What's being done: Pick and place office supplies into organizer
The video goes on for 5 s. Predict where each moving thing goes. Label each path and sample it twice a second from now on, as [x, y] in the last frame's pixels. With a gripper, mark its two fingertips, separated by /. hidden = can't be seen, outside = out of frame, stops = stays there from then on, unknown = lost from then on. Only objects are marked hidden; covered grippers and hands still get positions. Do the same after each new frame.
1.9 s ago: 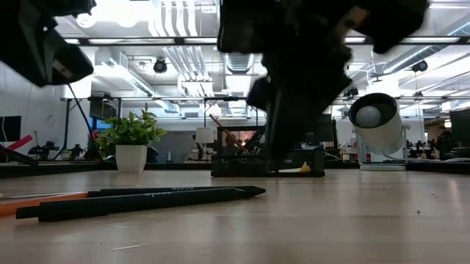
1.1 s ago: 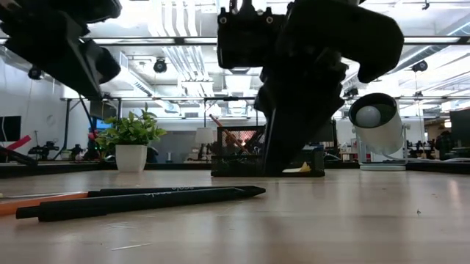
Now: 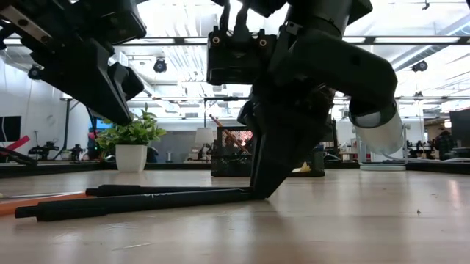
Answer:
black pen: [171, 191] [165, 187] [159, 183] [157, 182] [157, 181] [172, 154] [198, 102] [216, 95] [228, 120] [237, 140] [237, 140]
black pen: [140, 202] [128, 203] [116, 204] [111, 205] stops
robot's left gripper: [127, 120]/[127, 120] [122, 132]/[122, 132] [111, 148]/[96, 142] [104, 183]/[84, 184] [107, 186]/[101, 186] [123, 168]/[122, 168] [164, 89]/[163, 89] [201, 91]/[200, 92] [225, 106]/[220, 110] [181, 86]/[173, 83] [104, 73]/[103, 72]
robot's right gripper: [259, 202]/[258, 201] [239, 212]/[239, 211] [232, 208]/[232, 207] [228, 206]/[228, 206] [223, 205]/[223, 204] [222, 182]/[224, 181] [294, 100]/[297, 101] [291, 84]/[295, 85] [293, 88]/[297, 88] [262, 99]/[260, 102] [254, 171]/[244, 170]

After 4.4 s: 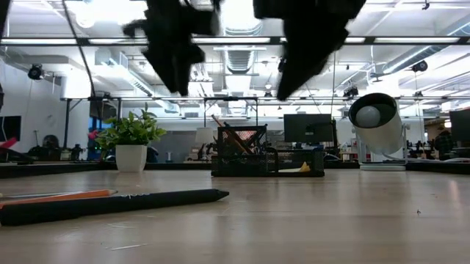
black pen: [111, 205] [111, 205] [111, 205] [110, 204] [105, 201] [98, 197] [90, 191] [88, 190] [99, 180] [137, 150] [189, 112]
orange pencil: [48, 201] [48, 201] [48, 201] [48, 201] [47, 201] [47, 201] [46, 202] [46, 202] [56, 198] [62, 196] [61, 195]
robot's left gripper: [186, 98]/[178, 97] [117, 71]/[115, 69] [70, 86]/[70, 86] [23, 97]/[23, 97] outside outside [7, 164]/outside outside [11, 210]/[5, 209] [101, 93]/[99, 93] [172, 77]/[171, 78]
robot's right gripper: [281, 100]/[281, 102] [257, 160]/[248, 159] [236, 179]/[230, 176] [212, 199]/[207, 195] [211, 209]/[210, 209] [198, 216]/[197, 215] [177, 206]/[177, 206] [172, 202]/[172, 202] [170, 200]/[170, 199] [187, 116]/[191, 118] [268, 78]/[271, 78]

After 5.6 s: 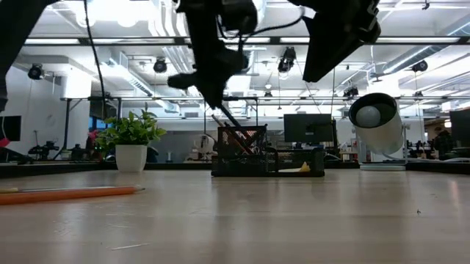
black pen: [231, 119] [235, 139] stops
orange pencil: [61, 195] [61, 195] [61, 195] [61, 195] [61, 195] [59, 172] [164, 183] [214, 180] [214, 181] [201, 183] [209, 183]
robot's left gripper: [217, 106]/[215, 107] [213, 102]/[203, 110] [113, 62]/[110, 53] outside outside outside outside outside outside [3, 116]/[1, 114] [16, 108]/[14, 105]
robot's right gripper: [307, 83]/[309, 83] [304, 82]/[306, 82] [190, 88]/[190, 92] [131, 158]/[131, 158] [128, 197]/[128, 197] [125, 182]/[125, 182] [136, 196]/[136, 195] [189, 155]/[200, 153] [214, 191]/[230, 189] [241, 209]/[241, 208] [233, 151]/[237, 150]

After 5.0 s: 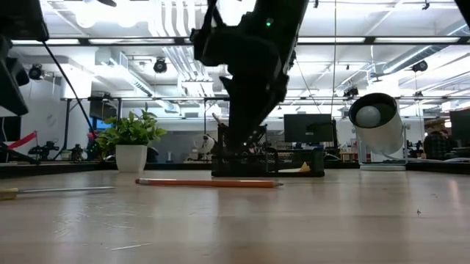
robot's left gripper: [16, 108]/[14, 105] [92, 71]/[92, 68] [123, 55]/[123, 51] [114, 87]/[113, 84] [126, 114]/[125, 113] [128, 134]/[127, 133] [131, 130]/[131, 129] [131, 130]/[131, 129] [137, 129]/[136, 128] stops
robot's right gripper: [233, 151]/[237, 150] [238, 141]/[242, 143] [240, 125]/[245, 128] [267, 122]/[269, 125] [286, 177]/[286, 177] [276, 162]/[276, 162] [280, 181]/[280, 181] [278, 182]/[278, 182] [274, 181]/[274, 180] [282, 190]/[282, 189] [278, 190]/[278, 189]

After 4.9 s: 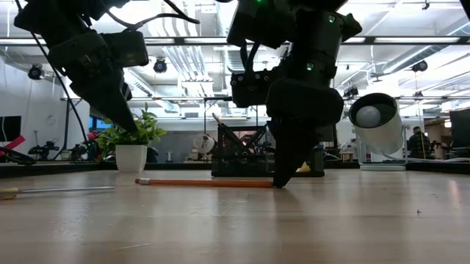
orange pencil: [209, 183] [208, 180] [206, 180] [204, 180] [204, 180] [207, 119] [214, 81] [231, 121] [237, 133] stops
robot's left gripper: [137, 130]/[136, 128] [133, 137]/[132, 136] [148, 165]/[145, 165] [145, 178]/[134, 181] [148, 188]/[147, 189] [159, 123]/[159, 123] [201, 65]/[201, 66] [220, 105]/[219, 105] [224, 90]/[218, 96] [96, 68]/[91, 65] outside
robot's right gripper: [277, 189]/[277, 189] [278, 191]/[278, 191] [276, 191]/[276, 191] [272, 190]/[272, 190] [272, 190]/[272, 190] [327, 125]/[326, 125] [355, 97]/[355, 96] [356, 102]/[356, 101] [349, 110]/[349, 109] [215, 77]/[215, 79] [202, 86]/[202, 88]

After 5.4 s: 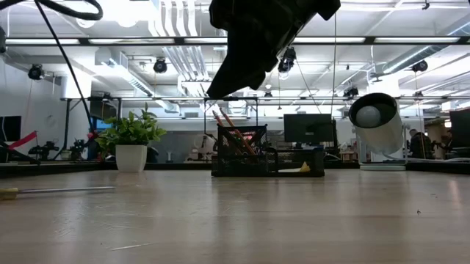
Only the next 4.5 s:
yellow-handled scissors: [28, 192] [29, 192] [31, 193] [82, 166] [146, 132] [210, 98] [226, 120] [228, 126] stops
robot's left gripper: outside outside outside outside [150, 63]/[146, 65] [196, 80]/[193, 82] [216, 103]/[211, 106] [234, 82]/[224, 94] outside outside
robot's right gripper: [208, 96]/[208, 98] [211, 102]/[211, 103] [224, 108]/[224, 109] [242, 39]/[243, 41] [312, 27]/[314, 28] [313, 29]/[314, 30] [315, 27]/[316, 28] [317, 26]/[318, 27] outside outside

